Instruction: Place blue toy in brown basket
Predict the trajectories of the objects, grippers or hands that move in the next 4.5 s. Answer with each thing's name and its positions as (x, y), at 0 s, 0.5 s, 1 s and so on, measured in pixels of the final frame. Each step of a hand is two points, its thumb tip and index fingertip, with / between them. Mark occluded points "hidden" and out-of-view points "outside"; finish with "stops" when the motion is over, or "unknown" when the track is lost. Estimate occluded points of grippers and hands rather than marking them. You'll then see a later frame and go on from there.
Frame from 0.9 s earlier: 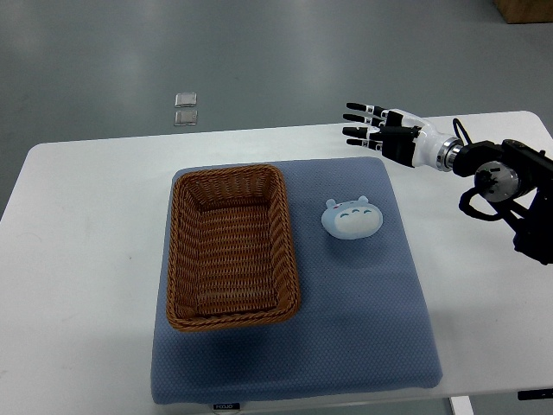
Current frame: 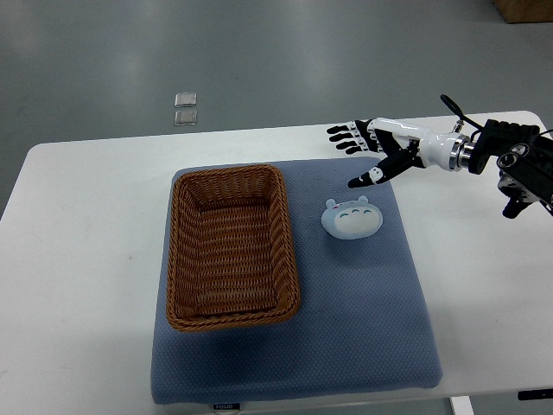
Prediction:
light blue plush toy: (352, 219) (352, 219) (352, 219) (349, 218) (300, 177) (212, 222) (210, 245) (209, 268) (208, 286) (208, 286)
black and white robot hand: (349, 184)/(347, 151) (369, 232)/(328, 182) (366, 242)/(331, 192) (351, 226)/(336, 200) (304, 183)/(291, 157) (214, 229)/(194, 203) (235, 200)/(222, 181) (256, 171)/(249, 159) (281, 146)/(280, 142) (325, 135)/(324, 146)

